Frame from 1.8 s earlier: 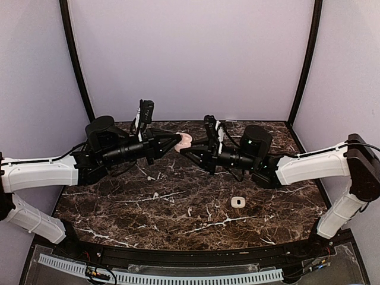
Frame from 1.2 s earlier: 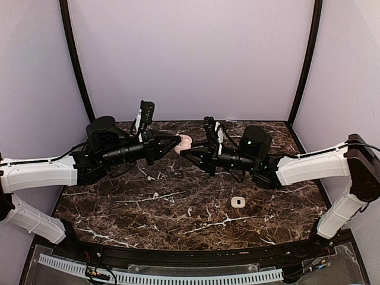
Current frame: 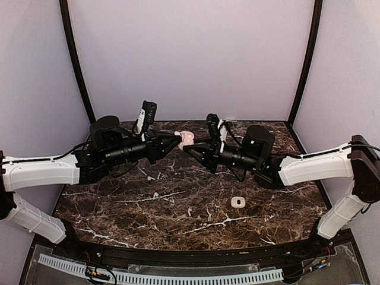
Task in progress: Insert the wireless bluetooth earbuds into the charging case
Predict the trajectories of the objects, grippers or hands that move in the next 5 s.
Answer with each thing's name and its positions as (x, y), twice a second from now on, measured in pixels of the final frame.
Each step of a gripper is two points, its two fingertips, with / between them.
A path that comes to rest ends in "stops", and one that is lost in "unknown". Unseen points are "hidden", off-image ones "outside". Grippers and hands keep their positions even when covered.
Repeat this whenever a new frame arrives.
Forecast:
pink charging case: (186, 140) (186, 138) (185, 141) (189, 140) (195, 143) (194, 146) (199, 147) (209, 147) (223, 152) (229, 155) (233, 156)
pink earbud: (178, 135) (180, 138) (179, 137) (184, 140) (190, 144) (189, 147) (194, 149) (205, 149) (219, 154) (225, 156) (229, 158)
robot's left gripper: (178, 138)/(181, 140) (176, 136)/(179, 139) (177, 139)/(179, 141) (173, 140)/(178, 147) (171, 133)/(175, 136) (175, 137)/(178, 140) (182, 144)/(185, 147) (172, 137)/(178, 142) (168, 186)/(175, 191) (183, 205)/(189, 210) (186, 206)/(191, 211)
robot's right gripper: (184, 148)/(186, 144) (184, 146)/(187, 142) (184, 148)/(186, 144) (188, 147)/(190, 143) (195, 152)/(196, 147) (193, 155)/(194, 150) (192, 156)/(193, 150) (195, 155)/(196, 150) (222, 158)/(224, 155) (230, 163)/(232, 159) (232, 163)/(235, 160)

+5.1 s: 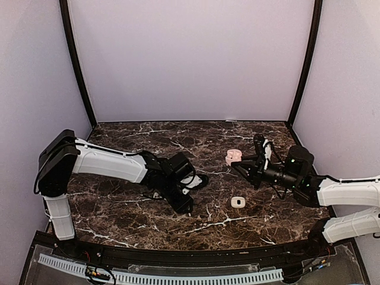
pink earbud: (189, 211) (189, 211) (189, 211) (188, 211) (191, 209) (193, 207) (194, 207) (195, 206) (195, 190) (191, 173) (172, 201)
robot's left gripper: (186, 206)/(191, 211) (189, 206)/(192, 211) (189, 207)/(192, 210) (189, 206)/(191, 208) (188, 188)/(191, 192) (191, 198)/(195, 204) (193, 203)/(195, 207) (192, 206)/(194, 208) (191, 204)/(192, 205) (190, 176)/(190, 176) (166, 205)/(167, 205)

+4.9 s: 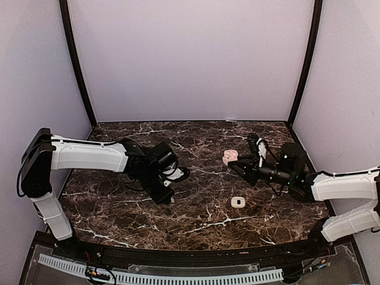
pink charging case: (230, 157) (230, 157) (230, 157) (231, 157) (231, 157) (229, 159) (215, 161) (206, 161) (202, 161) (198, 160) (198, 162)
pink earbud: (227, 159) (227, 159) (227, 158) (227, 158) (227, 158) (226, 160) (212, 162) hidden hidden hidden hidden
pink earbud: (172, 199) (169, 211) (166, 213) (165, 213) (165, 213) hidden (182, 140) hidden hidden hidden hidden
robot's left gripper: (168, 202)/(169, 203) (163, 212)/(165, 214) (165, 210)/(169, 215) (166, 210)/(169, 214) (167, 211)/(169, 214) (171, 200)/(173, 203) (176, 140)/(179, 143) (196, 144)/(198, 147) (200, 149)/(202, 153) (199, 151)/(201, 154) (200, 154)/(202, 157)
robot's right gripper: (229, 163)/(232, 160) (229, 163)/(232, 160) (229, 163)/(232, 160) (229, 163)/(232, 160) (230, 163)/(232, 159) (229, 163)/(232, 160) (218, 169)/(220, 166) (200, 167)/(200, 163) (197, 166)/(198, 161) (197, 167)/(197, 163) (197, 169)/(198, 164)

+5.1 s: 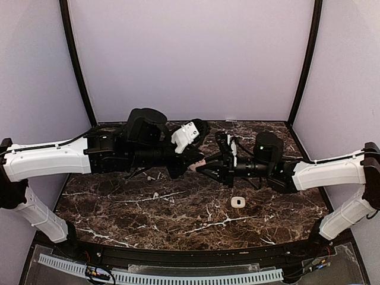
robot's left gripper: (201, 154)/(203, 158) (203, 156)/(204, 159) (201, 158)/(203, 161) (200, 159)/(202, 162) (199, 161)/(201, 164) (200, 160)/(203, 167) (198, 158)/(203, 170) (192, 145)/(197, 154) (186, 146)/(194, 166) (193, 157)/(197, 180) (196, 164)/(199, 184)

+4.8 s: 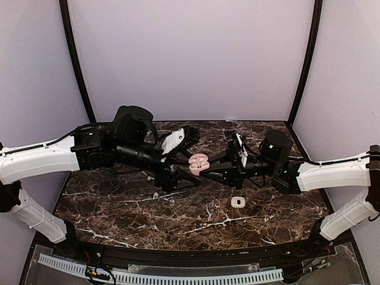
robot's left gripper: (197, 164)/(200, 184) (196, 165)/(198, 185) (196, 168)/(200, 187) (191, 158)/(197, 183) (195, 158)/(200, 179) (199, 160)/(203, 189) (193, 156)/(199, 185) (192, 157)/(199, 183) (191, 158)/(197, 179) (192, 159)/(197, 176) (165, 140)/(182, 165)
robot's right gripper: (200, 172)/(199, 167) (200, 174)/(199, 169) (201, 175)/(200, 171) (197, 168)/(196, 165) (195, 170)/(195, 167) (194, 169)/(194, 167) (194, 169)/(194, 167) (195, 170)/(196, 168) (195, 172)/(195, 169) (194, 172)/(194, 170) (197, 159)/(199, 158)

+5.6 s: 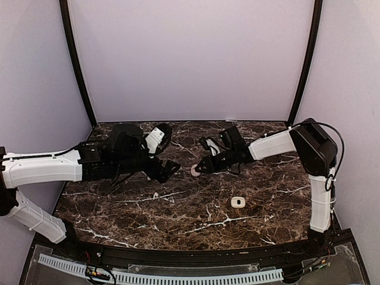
white charging case: (238, 202) (238, 202) (238, 202) (238, 202) (234, 203) (219, 199) (209, 183) stops
robot's left gripper: (160, 150)/(179, 166) (178, 161)/(192, 180) (226, 192)/(231, 213) (236, 198)/(238, 213) (237, 200)/(238, 209) (213, 193)/(215, 204) (204, 172)/(208, 184) (206, 173)/(210, 186) (205, 171)/(209, 184) (205, 172)/(210, 185) (202, 168)/(210, 189)
robot's right gripper: (197, 169)/(201, 168) (208, 161)/(217, 160) (235, 145)/(246, 145) (244, 140)/(254, 140) (246, 142)/(255, 144) (239, 158)/(246, 160) (227, 175)/(229, 176) (213, 184)/(213, 184) (209, 183)/(209, 184) (208, 181)/(208, 182) (207, 179)/(207, 179)

